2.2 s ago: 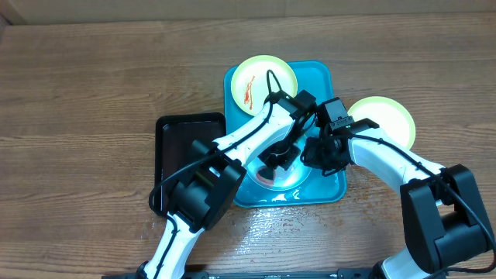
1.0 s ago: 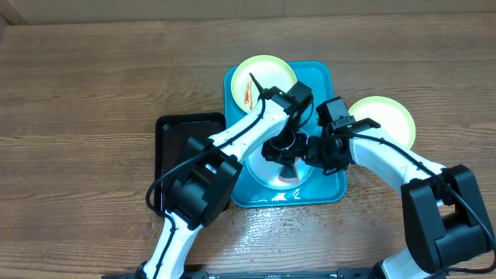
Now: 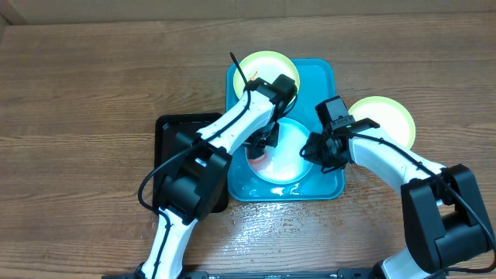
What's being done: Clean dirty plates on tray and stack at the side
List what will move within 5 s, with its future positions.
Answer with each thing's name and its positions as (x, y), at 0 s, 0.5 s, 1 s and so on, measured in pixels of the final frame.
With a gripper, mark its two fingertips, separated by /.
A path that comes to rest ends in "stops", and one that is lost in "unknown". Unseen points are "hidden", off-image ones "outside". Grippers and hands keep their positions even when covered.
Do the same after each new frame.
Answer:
light blue plate: (280, 150) (286, 148) (289, 148) (290, 148) (290, 148) (290, 148) (287, 148) (287, 148) (289, 150) (284, 141) (259, 124)
green and orange sponge: (258, 155) (288, 159) (281, 157) (281, 158) (283, 163) (283, 166) (269, 159) (246, 142) (219, 149) (202, 165) (203, 164)
robot's left gripper: (252, 145)/(252, 145) (294, 153)/(294, 153) (283, 152)/(283, 152) (259, 140)/(260, 140) (286, 148)/(286, 148) (283, 164)/(283, 164) (255, 149)/(256, 149) (255, 142)/(255, 142) (197, 127)/(198, 127) (182, 161)/(208, 156) (151, 118)/(189, 102)
robot's right gripper: (314, 157)/(314, 157) (320, 159)/(320, 159) (323, 160)/(323, 160) (322, 159)/(322, 159) (322, 159)/(322, 159) (322, 159)/(322, 159) (321, 160)/(321, 160) (321, 161)/(321, 161) (322, 157)/(322, 157) (328, 158)/(328, 158) (294, 112)/(294, 112)

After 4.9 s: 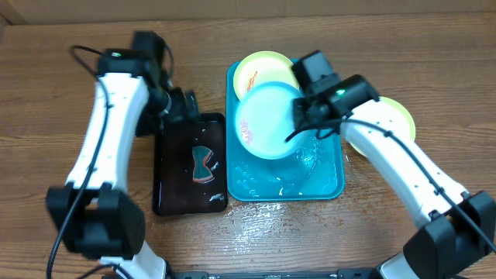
light blue plate: (270, 120) (214, 138) (200, 143) (201, 139) (201, 138) (201, 137) (201, 135) (200, 136) (207, 126) (265, 96) (381, 86)
robot's left gripper: (157, 130)/(195, 117) (134, 104)/(172, 83) (130, 104)/(168, 84) stops
robot's right gripper: (308, 116)/(308, 116) (254, 124)/(254, 124) (238, 135)/(239, 135) (238, 136)/(238, 136) (237, 137)/(237, 136) (238, 135)/(238, 135) (238, 134)/(238, 134) (234, 137)/(234, 137) (236, 134)/(236, 134) (303, 96)/(303, 96) (423, 113)/(423, 113)

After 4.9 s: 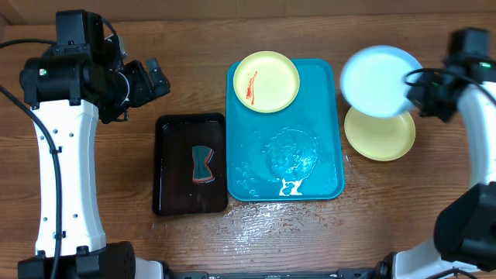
light blue plate: (381, 81) (380, 116) (381, 128) stops
yellow plate: (267, 81) (267, 81) (267, 81) (267, 81) (268, 81) (273, 103) (277, 126) (281, 143) stops
green and orange sponge: (203, 164) (203, 164) (203, 164) (203, 164) (203, 164) (203, 164) (203, 164) (203, 164) (203, 165) (200, 164) (190, 149)
robot's left gripper: (129, 105)/(168, 84) (129, 104)/(168, 84) (129, 104)/(168, 84) (129, 104)/(168, 84) (129, 104)/(168, 84) (129, 105)/(168, 84) (129, 104)/(168, 84) (148, 114)/(181, 101) (188, 154)/(206, 150) (202, 164)/(202, 163) (189, 145)/(189, 145)
robot's right gripper: (418, 106)/(418, 106) (412, 138)/(412, 138) (379, 96)/(394, 105) (286, 69)/(314, 65) (297, 89)/(305, 88) (309, 102)/(309, 102) (326, 136)/(326, 136) (312, 151)/(318, 153) (319, 146)/(330, 147) (323, 145)/(329, 145) (331, 134)/(341, 135)

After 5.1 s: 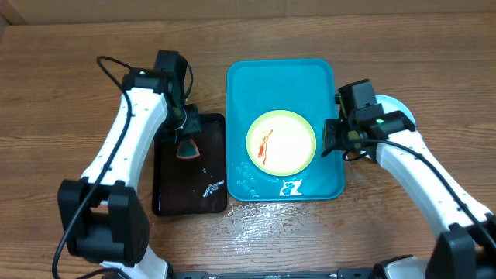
green and orange sponge: (188, 146) (188, 150) (189, 154) (189, 155) (193, 147) (228, 116) (277, 138) (265, 139) (267, 142) (263, 151) (260, 159)
robot's left gripper: (186, 137)/(186, 137) (183, 134)/(184, 134) (185, 133)/(185, 133) (190, 159)/(191, 159) (188, 136)/(189, 136) (235, 97)/(235, 97) (282, 132)/(282, 132) (255, 131)/(255, 131) (269, 133)/(269, 133) (269, 155)/(269, 155) (244, 144)/(244, 144)
robot's right gripper: (326, 137)/(337, 137) (322, 149)/(327, 149) (321, 147)/(328, 147) (314, 136)/(326, 136) (312, 147)/(318, 148) (312, 146)/(312, 146) (312, 146)/(312, 146) (311, 147)/(311, 147) (311, 146)/(311, 146) (311, 147)/(311, 147) (308, 149)/(308, 149)

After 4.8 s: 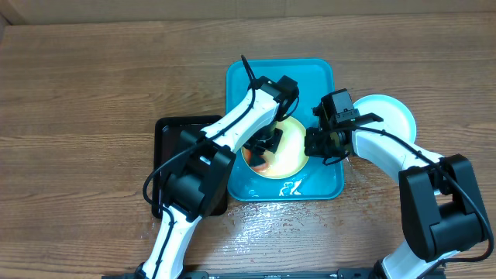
green and orange sponge: (257, 158) (265, 161) (272, 164) (261, 160) (243, 142) (231, 132) (250, 135) (268, 150) (262, 158) (249, 148) (255, 136)
robot's left gripper: (253, 151)/(253, 151) (243, 139)/(243, 140) (274, 155)/(274, 155) (253, 156)/(253, 156) (236, 136)/(236, 137) (222, 124)/(222, 124) (250, 122)/(250, 122) (280, 145)/(280, 145) (264, 160)/(264, 160) (243, 138)/(243, 139) (259, 126)/(259, 126)

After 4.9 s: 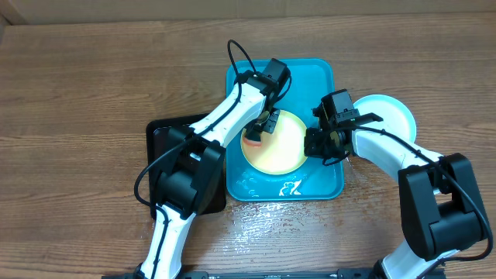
yellow plate: (275, 142) (275, 143) (275, 147) (275, 150) (275, 150) (280, 152) (278, 144) (243, 147) (214, 149) (198, 143) (198, 140)
green and orange sponge: (253, 136) (266, 133) (259, 145) (262, 158) (265, 154) (215, 147) (192, 164) (194, 174) stops
robot's left gripper: (256, 126)/(256, 127) (277, 125)/(277, 125) (261, 135)/(261, 135) (271, 153)/(271, 153) (284, 159)/(284, 159) (194, 119)/(195, 119) (192, 163)/(192, 163) (153, 156)/(179, 145) (134, 118)/(171, 104) (125, 104)/(165, 89) (122, 102)/(162, 86)
robot's right gripper: (308, 151)/(308, 151) (309, 151)/(309, 151) (309, 151)/(309, 151) (308, 151)/(309, 151) (308, 151)/(309, 151) (312, 155)/(312, 155) (322, 138)/(322, 138) (283, 136)/(283, 136) (241, 128)/(242, 128) (234, 134)/(234, 134) (233, 136)/(233, 136)

